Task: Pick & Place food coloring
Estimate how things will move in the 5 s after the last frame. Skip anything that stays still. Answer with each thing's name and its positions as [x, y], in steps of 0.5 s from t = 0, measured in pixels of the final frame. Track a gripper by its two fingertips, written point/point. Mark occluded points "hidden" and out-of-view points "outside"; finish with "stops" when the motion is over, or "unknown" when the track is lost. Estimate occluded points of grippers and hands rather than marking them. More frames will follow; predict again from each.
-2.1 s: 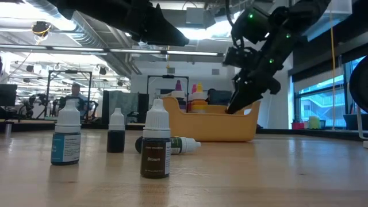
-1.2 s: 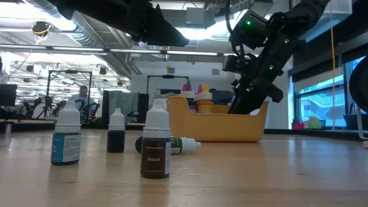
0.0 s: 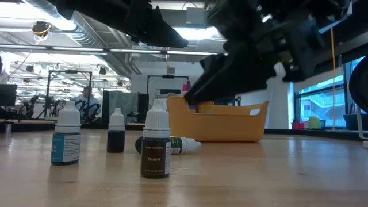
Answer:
small green food coloring bottle: [180, 145] [180, 145] [181, 145] [191, 94] [226, 102] [235, 109] [236, 113] [236, 114] hidden hidden hidden
robot's left gripper: [185, 46]/[188, 45] [184, 48]/[187, 47] [184, 48]/[186, 48] [184, 48]/[186, 48] [184, 48]/[186, 48] [185, 49]/[186, 47] [181, 52]/[177, 46] [175, 43]/[166, 34] [159, 76]/[144, 69] [130, 122]/[111, 125] [131, 121]/[113, 124]
robot's right gripper: [196, 100]/[186, 100] [186, 137]/[176, 133] [188, 149]/[180, 145] [203, 91]/[199, 92] [237, 89]/[236, 88] [237, 108]/[236, 106] [239, 114]/[237, 113] stops

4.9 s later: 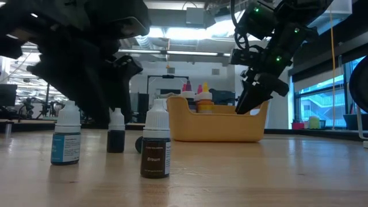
small black food coloring bottle: [116, 132] [133, 110] [149, 88] [212, 46] [234, 60] [231, 92] [230, 104] hidden hidden hidden hidden
robot's left gripper: [129, 122]/[109, 124] [126, 123]/[116, 124] [138, 97]/[136, 96] [221, 34]/[222, 33] [229, 51]/[231, 50] [229, 94]/[230, 94] [228, 97]/[230, 97] [222, 63]/[224, 62] [194, 7]/[195, 2] [183, 8]/[184, 4] [182, 3]/outside
robot's right gripper: [239, 115]/[237, 112] [239, 115]/[237, 112] [232, 93]/[230, 91] [248, 53]/[248, 52] [254, 66]/[253, 65] [255, 67]/[254, 66] [255, 68]/[254, 66] [251, 53]/[248, 55] [236, 21]/[227, 25] [196, 71]/[182, 74] [185, 90]/[154, 90]

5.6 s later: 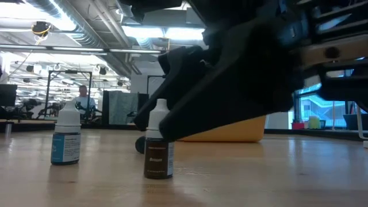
small brown food coloring bottle: [160, 141] [189, 75] [227, 55] [229, 94] hidden hidden hidden hidden hidden hidden hidden
robot's left gripper: [182, 3]/outside [182, 3]/outside [181, 5]/[181, 0] [177, 15]/[177, 11] [166, 35]/[165, 31] [150, 47]/[148, 41] [139, 51]/[134, 45] [139, 40]/[133, 32] [140, 30]/[125, 7] [134, 3]/outside outside
robot's right gripper: [166, 131]/[141, 124] [179, 94]/[171, 95] [233, 31]/[228, 32] [225, 96]/[224, 95] [226, 117]/[225, 117] [226, 117]/[225, 116] [215, 77]/[214, 77] [233, 56]/[229, 58] [233, 67]/[230, 69] [231, 74]/[229, 74] [231, 74]/[229, 74]

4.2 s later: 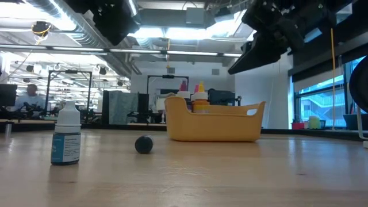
small teal food coloring bottle: [67, 135] [67, 135] [67, 135] [67, 135] [67, 135] [67, 135] [77, 134] [135, 143] [156, 147] stops
large blue food coloring bottle: hidden hidden hidden hidden hidden hidden [44, 69] [143, 47] [196, 67] [194, 95] [196, 103]
robot's left gripper: [137, 30]/[122, 4] outside [19, 23]/outside [2, 57]/outside [3, 56]/outside outside outside [138, 27]/[135, 18] [188, 50]/[192, 47] [190, 82]/[193, 80] [188, 97]/[192, 96]

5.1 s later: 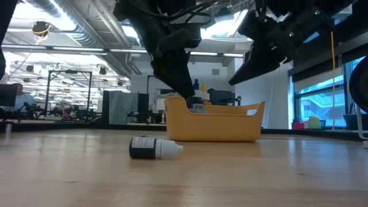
robot's left gripper: [188, 97]/[192, 96] [181, 84]/[184, 81] [146, 64]/[139, 56] [100, 49]/[77, 25] [103, 53]/[74, 27] [35, 88]/[25, 80] [5, 87]/[1, 80] outside outside outside outside
robot's right gripper: [232, 83]/[230, 83] [232, 85]/[229, 86] [230, 67]/[225, 72] [244, 16]/[222, 37] [254, 26]/[226, 47] [254, 32]/[227, 51] [254, 34]/[227, 51] [242, 41]/[221, 54] [237, 44]/[219, 56] [238, 46]/[220, 58] [239, 47]/[220, 58]

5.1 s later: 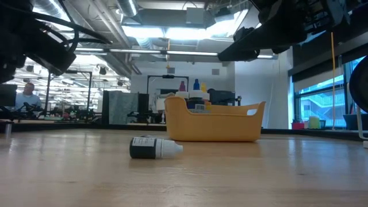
small purple food coloring bottle: hidden [0, 126] [0, 126] [0, 126] [0, 126] [0, 126] [82, 93] [165, 59] [221, 28] [214, 28] [214, 28]
robot's left gripper: outside outside outside outside outside outside outside [155, 65]/[158, 65] [207, 23]/[210, 21] stops
robot's right gripper: [238, 47]/[220, 58] [237, 48]/[219, 59] [237, 48]/[219, 59] [237, 48]/[219, 59] [237, 48]/[219, 59] [237, 48]/[219, 59] [236, 48]/[218, 57] [223, 12]/[206, 26] [216, 16]/[204, 29] [211, 24]/[207, 28] [211, 27]/[209, 30]

